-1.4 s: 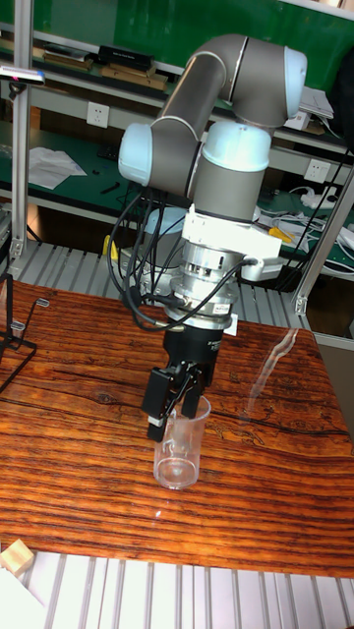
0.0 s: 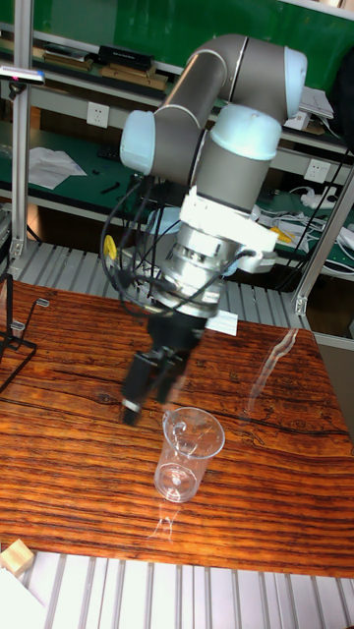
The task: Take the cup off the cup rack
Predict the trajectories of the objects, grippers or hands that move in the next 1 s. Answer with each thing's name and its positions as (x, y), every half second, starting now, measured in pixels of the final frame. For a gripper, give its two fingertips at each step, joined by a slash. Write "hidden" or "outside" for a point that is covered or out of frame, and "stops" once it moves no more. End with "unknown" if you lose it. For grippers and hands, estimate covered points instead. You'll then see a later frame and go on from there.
black robot gripper: (129, 423)/(161, 402) (88, 385)/(112, 368) (47, 347)/(63, 335)

